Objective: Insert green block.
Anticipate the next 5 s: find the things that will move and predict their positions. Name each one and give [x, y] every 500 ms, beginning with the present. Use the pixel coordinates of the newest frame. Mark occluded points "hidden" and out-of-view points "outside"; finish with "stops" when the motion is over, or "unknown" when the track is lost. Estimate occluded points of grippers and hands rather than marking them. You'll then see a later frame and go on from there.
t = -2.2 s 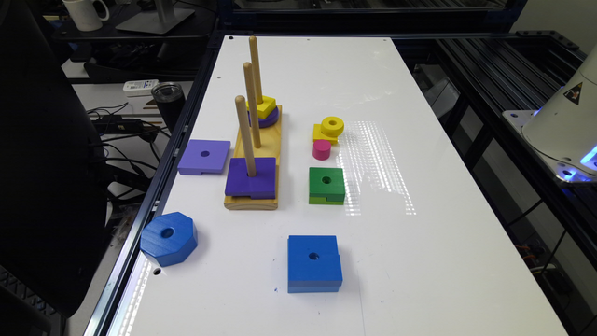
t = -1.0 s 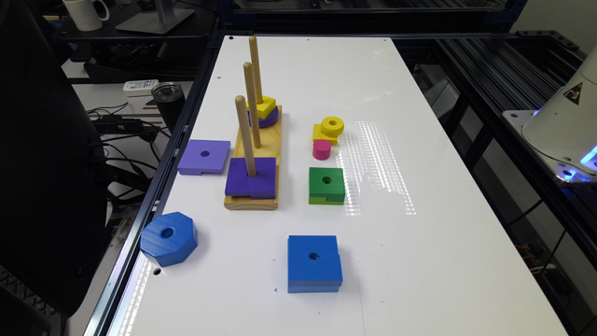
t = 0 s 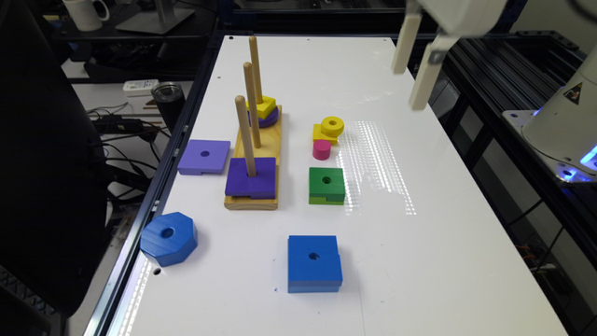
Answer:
gripper: [398, 87] [360, 133] [343, 152] [342, 154] [342, 153] [343, 168] [338, 177] [333, 188] stops

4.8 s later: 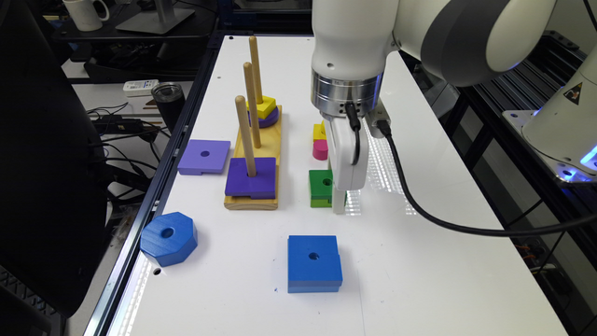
green square block: [327, 188] [327, 188] [327, 188] [327, 188] [327, 186] [326, 173] [329, 149] [334, 115] [340, 83] [342, 60] [342, 52]
gripper: [332, 188] [332, 188] [332, 188] [332, 188] [331, 187] [330, 175] [333, 151] [339, 117] [344, 87] [345, 66] [345, 59]

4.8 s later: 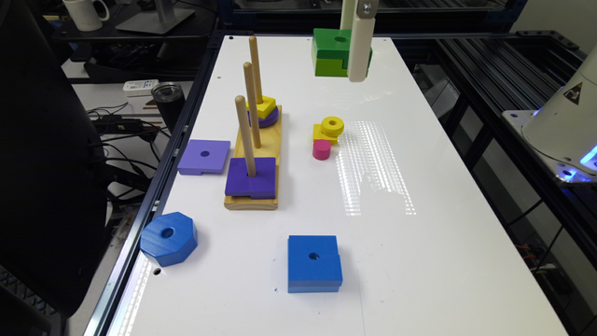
green square block: [341, 52] [343, 52] [344, 52] [343, 52] [336, 54] [320, 59] [293, 66] [266, 73] [246, 78] [238, 80] [237, 82]
gripper: [344, 61] [345, 58] [346, 61] [346, 61] [343, 62] [327, 68] [298, 74] [274, 81] [258, 86] [250, 88] [250, 89]

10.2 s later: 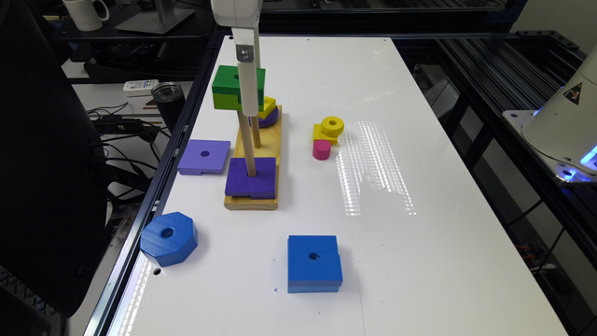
green square block: [239, 88] [239, 88] [239, 88] [239, 88] [239, 88] [239, 88] [239, 90] [239, 93] [239, 93] [238, 98] [238, 100]

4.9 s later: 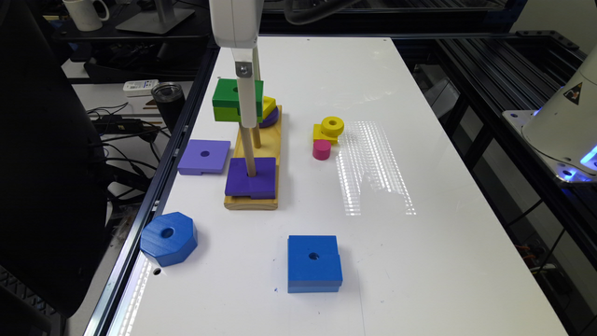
green square block: [238, 100] [237, 100] [237, 100] [236, 101] [236, 101] [236, 101] [236, 101] [236, 103] [236, 104] [238, 114] [244, 138]

